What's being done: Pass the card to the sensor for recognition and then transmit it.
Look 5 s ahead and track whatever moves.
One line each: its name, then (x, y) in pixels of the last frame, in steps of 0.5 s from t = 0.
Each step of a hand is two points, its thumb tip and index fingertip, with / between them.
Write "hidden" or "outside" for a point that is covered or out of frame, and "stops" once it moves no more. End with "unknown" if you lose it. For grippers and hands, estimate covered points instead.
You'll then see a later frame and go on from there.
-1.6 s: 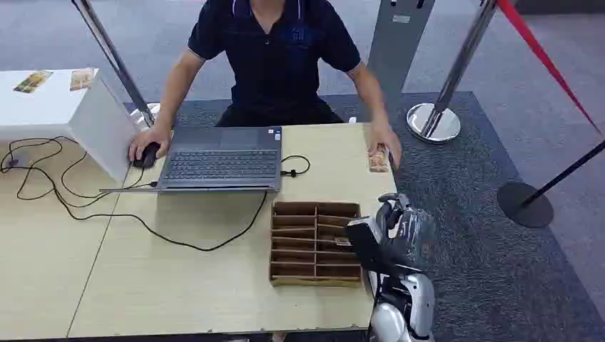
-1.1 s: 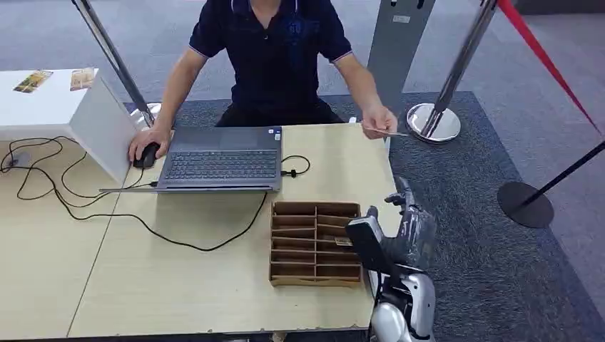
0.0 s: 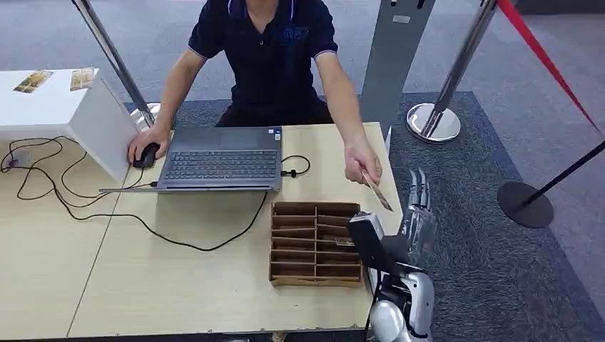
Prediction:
yellow picture card: (377, 192) (379, 195) (383, 199) (400, 207) (424, 215) (423, 221) (411, 228) (410, 241) (412, 251) (416, 259) (423, 257)
robot hand: (372, 218)/(412, 171) (380, 208)/(398, 186) (387, 205)/(393, 197) (403, 213)/(411, 205) (427, 221)/(435, 215) (427, 227)/(434, 220) (415, 233)/(422, 227) (414, 245)/(420, 238) (416, 255)/(422, 248) (420, 263)/(427, 255) (427, 262)/(434, 255)
human hand on the left: (158, 157)/(138, 159) (157, 157)/(137, 159) (156, 150)/(140, 154) (155, 141)/(145, 147) (156, 142)/(145, 149) (155, 142)/(142, 151) (154, 143)/(138, 153) (153, 146)/(137, 154) (153, 147)/(137, 154) stops
human hand on the right: (365, 180)/(376, 182) (362, 177)/(370, 181) (363, 170)/(370, 171) (367, 161)/(374, 158) (365, 160)/(373, 157) (366, 160)/(373, 157) (366, 160)/(373, 157) (366, 160)/(373, 157) (375, 162)/(383, 161) (391, 165)/(400, 168) (404, 168)/(414, 174)

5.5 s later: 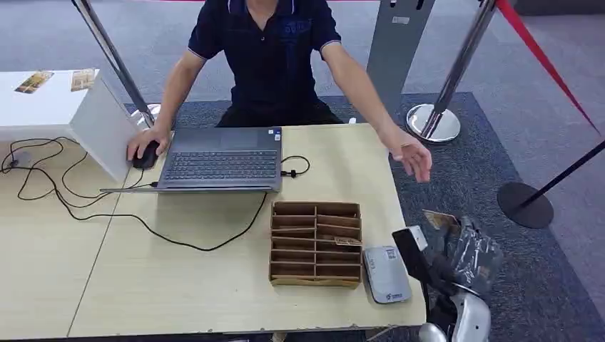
yellow picture card: (442, 221) (412, 200) (400, 198) (389, 196) hidden hidden hidden hidden hidden hidden hidden
white card reader: (387, 274) (387, 274) (387, 274) (387, 274) (387, 274) (390, 274) (405, 271) stops
robot hand: (444, 228)/(452, 220) (412, 207)/(420, 198) (402, 205)/(409, 197) (392, 203)/(398, 195) (380, 210)/(402, 183) (372, 221)/(416, 169) (387, 225)/(431, 177) (385, 233)/(419, 180) (376, 246)/(400, 188) (367, 259)/(382, 199) (357, 265)/(370, 205)
human hand on the right: (407, 172)/(420, 180) (401, 188)/(415, 196) (386, 187)/(402, 196) (372, 186)/(388, 196) (371, 202)/(386, 213) (379, 227)/(392, 236) (387, 236)/(401, 242) (273, 77)/(258, 77) (266, 38)/(253, 31) (261, 31)/(249, 27) (287, 85)/(279, 93)

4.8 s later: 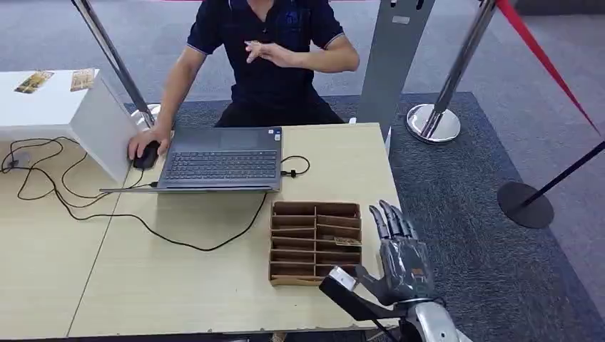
robot hand: (359, 267)/(372, 206) (353, 263)/(369, 203) (342, 263)/(359, 205) (337, 262)/(355, 205) (335, 259)/(354, 203) (341, 259)/(358, 204) (350, 260)/(363, 206) (351, 259)/(363, 205) (350, 257)/(363, 204) (349, 255)/(362, 203) (349, 251)/(360, 206)
human hand on the right: (261, 56)/(248, 61) (327, 129)/(327, 140) stops

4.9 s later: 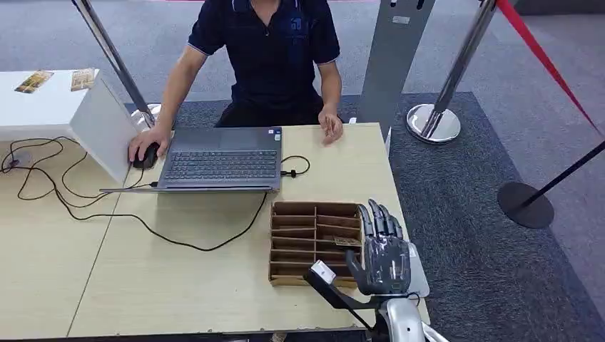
yellow picture card: (330, 125) (330, 125) (331, 124) (332, 124) (333, 124) (333, 124) (334, 124) (335, 124) (337, 124) (343, 124) (357, 137)
brown picture card: (348, 243) (348, 243) (348, 243) (348, 243) (348, 243) (348, 243) (349, 244) (351, 244) (366, 240) (428, 226) (473, 212)
cardboard divider box: (316, 244) (316, 244) (316, 244) (316, 244) (316, 244) (316, 244) (316, 244) (317, 245) (327, 246) (343, 246) (343, 246)
robot hand: (349, 251)/(360, 205) (350, 249)/(360, 211) (350, 249)/(359, 218) (350, 249)/(358, 225) (350, 248)/(357, 231) (349, 250)/(355, 229) (348, 250)/(353, 234) (350, 248)/(354, 239) (366, 245)/(369, 235) (433, 233)/(436, 224) (477, 221)/(482, 211)
human hand on the right: (325, 128)/(325, 143) (325, 128)/(325, 143) (326, 128)/(326, 142) (326, 128)/(327, 142) (327, 128)/(328, 142) (327, 128)/(328, 142) (328, 128)/(329, 142) (329, 127)/(329, 142) (331, 126)/(328, 142) (333, 126)/(333, 139) (344, 138)/(350, 149)

